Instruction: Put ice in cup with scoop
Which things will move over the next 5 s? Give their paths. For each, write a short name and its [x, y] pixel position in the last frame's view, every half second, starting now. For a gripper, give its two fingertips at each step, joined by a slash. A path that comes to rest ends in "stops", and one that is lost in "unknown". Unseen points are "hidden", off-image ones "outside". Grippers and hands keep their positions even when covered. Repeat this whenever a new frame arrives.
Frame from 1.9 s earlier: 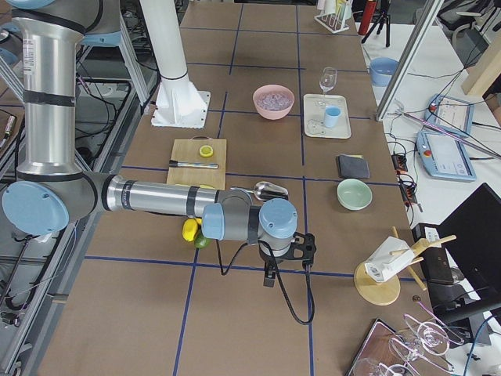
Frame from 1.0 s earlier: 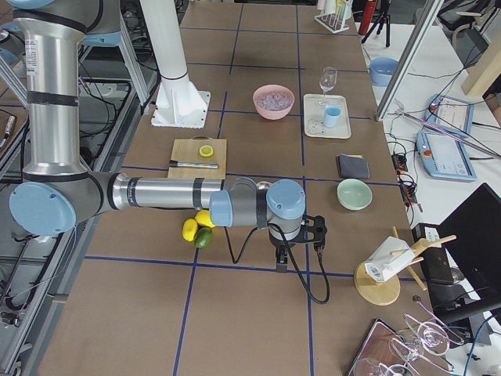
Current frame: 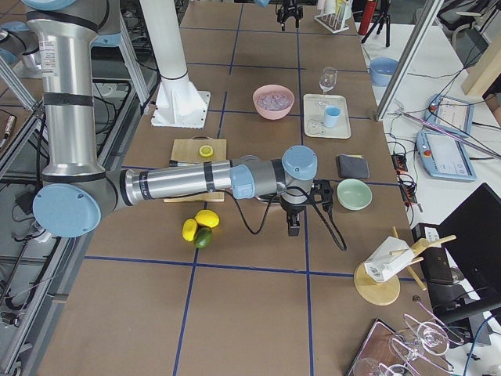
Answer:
metal scoop: [267, 192] [267, 192] [267, 192] [267, 192] [267, 192] [267, 192] [267, 192] [267, 192] [267, 191] [268, 190] [283, 170]
robot's left gripper: [296, 28]/[284, 31] [287, 53]/[272, 53] [273, 67]/[258, 63] [272, 69]/[257, 65] [271, 72]/[256, 67] stops
robot's right gripper: [289, 207]/[291, 232] [286, 188]/[287, 211] [275, 173]/[274, 194] [256, 178]/[254, 197] [247, 178]/[246, 196] [243, 183]/[242, 201] [245, 187]/[244, 199] [246, 187]/[245, 197] [245, 188]/[245, 196] [245, 191]/[245, 195] [261, 174]/[260, 178]

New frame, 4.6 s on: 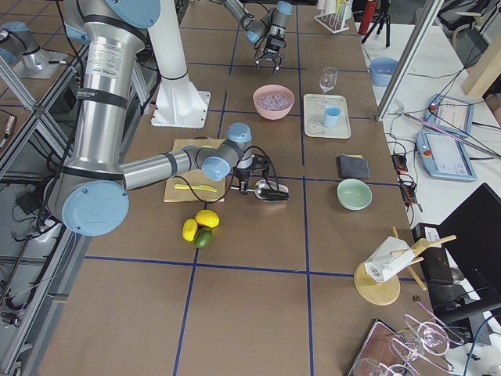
metal scoop: [268, 190] [287, 165] [305, 139] [318, 118] [308, 113] [297, 108] [290, 105] [283, 104] [279, 101] [277, 97] [276, 95]
robot's left gripper: [272, 74]/[257, 70] [272, 75]/[257, 70] [271, 75]/[256, 70] [272, 75]/[257, 71] [272, 75]/[257, 71] [272, 76]/[257, 71] [277, 79]/[262, 76] [279, 86]/[263, 84] [277, 89]/[261, 87] stops
robot's right gripper: [246, 190]/[245, 194] [266, 168]/[265, 172] [289, 135]/[289, 139] [298, 127]/[300, 130] [296, 127]/[299, 129] [287, 124]/[291, 125] [285, 113]/[290, 113] [278, 112]/[283, 112] [275, 110]/[280, 110] [273, 104]/[278, 103] [274, 100]/[278, 99]

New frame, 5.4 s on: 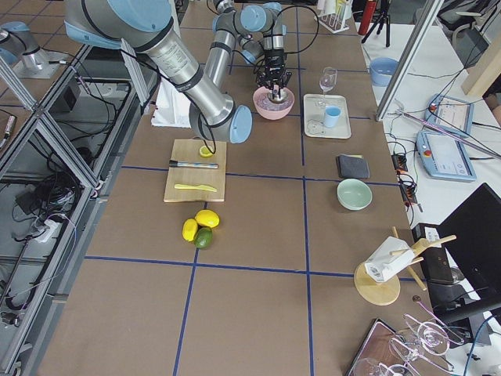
metal scoop: [276, 95] [275, 96] [273, 96] [272, 97] [271, 98] [270, 99] [270, 100] [270, 101] [270, 102] [273, 104] [275, 107]
robot's right gripper: [274, 100]/[279, 99] [274, 102]/[279, 101] [273, 99]/[277, 98] [271, 98]/[276, 97] [271, 98]/[275, 98] [270, 100]/[275, 100] [269, 102]/[274, 102] [269, 103]/[273, 103] [270, 107]/[274, 106] [274, 114]/[278, 113] [276, 121]/[280, 120]

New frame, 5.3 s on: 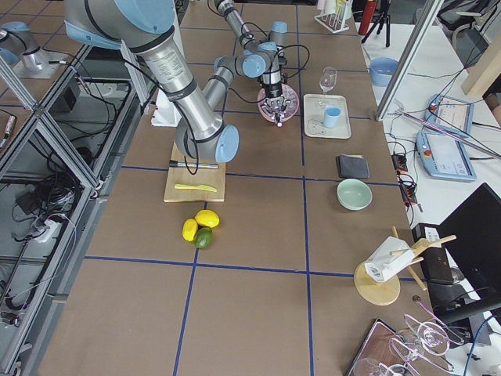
metal scoop: [276, 108] [278, 109] [278, 108] [278, 104] [278, 104] [282, 104] [287, 103] [293, 101] [300, 99] [309, 102] [319, 107]
robot's left gripper: [278, 94]/[262, 92] [279, 93]/[263, 92] [279, 93]/[263, 91] [280, 93]/[263, 91] [280, 93]/[263, 91] [280, 92]/[264, 91] [281, 91]/[265, 90] [286, 84]/[270, 84] [291, 79]/[275, 79] [299, 66]/[284, 68] [308, 51]/[294, 54]
robot's right gripper: [276, 123]/[280, 123] [276, 126]/[281, 126] [277, 122]/[281, 121] [276, 118]/[280, 117] [275, 117]/[280, 117] [278, 119]/[282, 119] [282, 116]/[286, 117] [285, 113]/[290, 113] [286, 110]/[291, 111] [293, 106]/[298, 107] [307, 109]/[312, 111]

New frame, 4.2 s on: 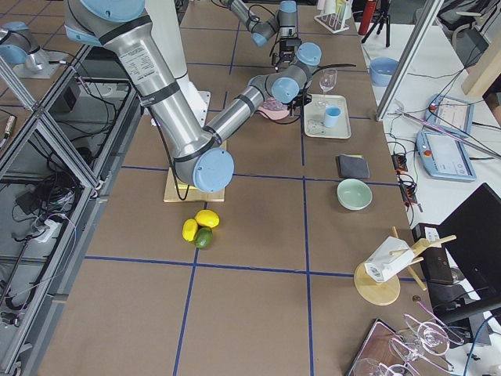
metal scoop: [302, 99] [312, 104] [322, 109] [332, 114] [334, 118] [330, 118] [326, 115] [325, 112] [324, 111] stops
robot's left gripper: [293, 75]/[278, 76] [303, 60]/[288, 62] [310, 46]/[297, 50] [315, 27]/[304, 33] [316, 10]/[307, 17] [315, 1]/[307, 9] stops
robot's right gripper: [288, 109]/[292, 109] [298, 105]/[302, 107] [313, 115]/[317, 116] [320, 127]/[325, 129] [318, 133]/[322, 135] [313, 131]/[317, 134] [310, 124]/[314, 127] [309, 118]/[313, 120] [310, 113]/[314, 115] stops

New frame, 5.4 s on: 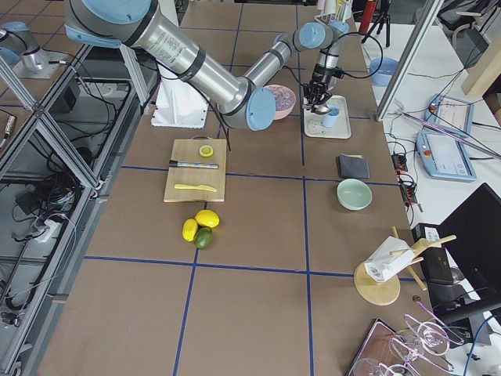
metal scoop: [320, 108] [322, 109] [327, 117] [332, 127] [328, 138] [308, 155] [289, 171] [274, 182] [271, 185] [267, 187] [265, 189]
robot's left gripper: outside/[306, 6] outside/[305, 5] outside/[300, 1] outside stops
robot's right gripper: [307, 111]/[311, 113] [310, 111]/[314, 113] [323, 110]/[327, 112] [325, 119]/[328, 123] [299, 149]/[300, 153] [273, 179]/[273, 184] [261, 177]/[261, 182] [251, 180]/[250, 184] [246, 183]/[245, 187] [243, 186]/[242, 190] [241, 184]/[240, 197]

